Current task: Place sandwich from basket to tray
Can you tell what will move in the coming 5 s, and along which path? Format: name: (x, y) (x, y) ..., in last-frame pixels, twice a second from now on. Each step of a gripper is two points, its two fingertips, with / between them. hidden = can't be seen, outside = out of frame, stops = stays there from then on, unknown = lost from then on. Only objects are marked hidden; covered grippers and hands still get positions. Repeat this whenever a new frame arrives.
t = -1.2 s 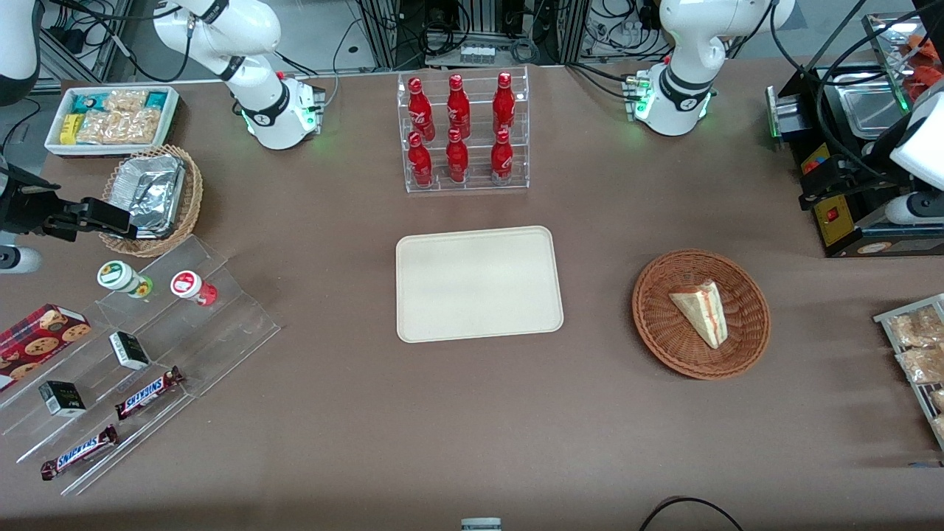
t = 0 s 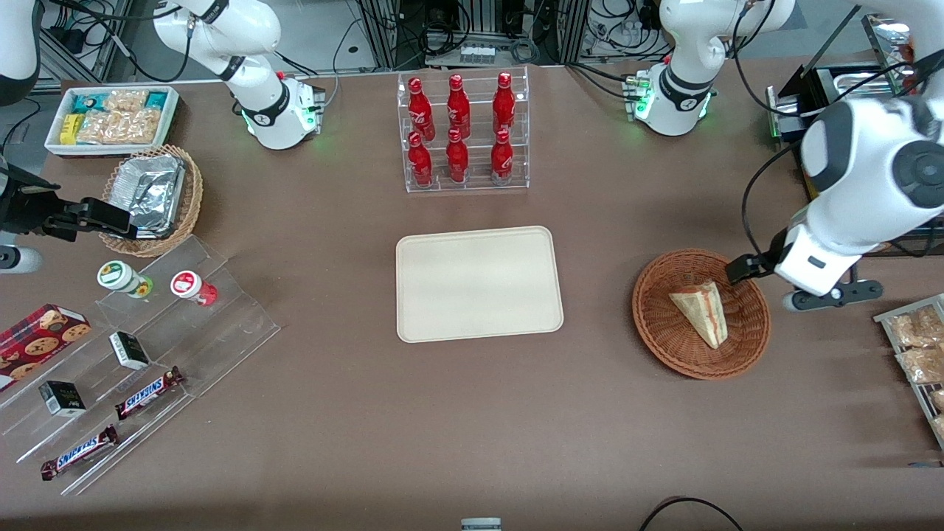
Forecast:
triangular sandwich: (702, 313) (702, 313) (702, 313) (702, 313) (695, 307) (681, 296) (667, 285) (570, 274) (502, 275) (477, 279) (476, 280)
gripper: (733, 281)/(781, 272) (704, 299)/(741, 284) (695, 305)/(731, 288) (689, 309)/(723, 293) (692, 307)/(709, 299) (709, 295)/(715, 292) (670, 266)/(678, 264) (562, 250)/(569, 249) (495, 255)/(501, 255) (472, 265)/(478, 265) (468, 267)/(487, 266)

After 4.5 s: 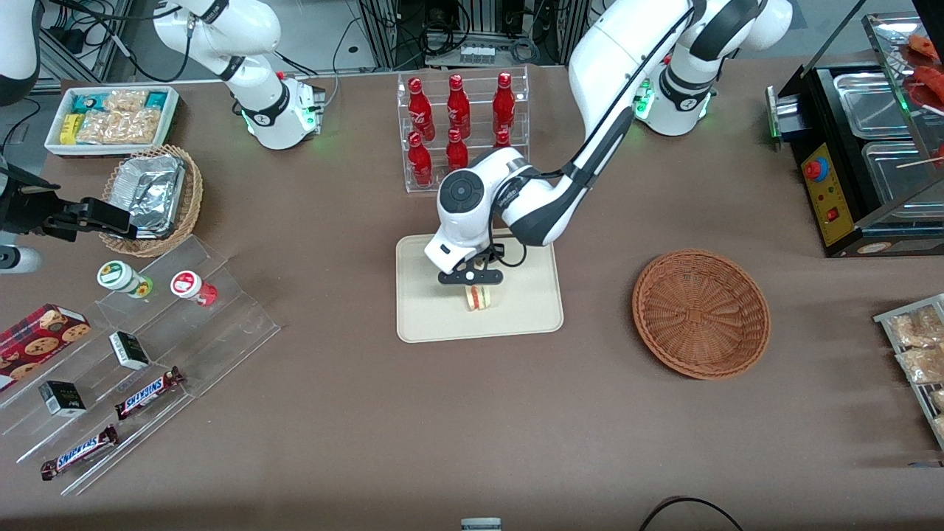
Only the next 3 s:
gripper: (472, 265)/(478, 265) (467, 267)/(487, 266) (469, 265)/(511, 262) (547, 248)/(597, 238) (680, 209)/(741, 201) (763, 184)/(825, 182) (774, 183)/(837, 184)

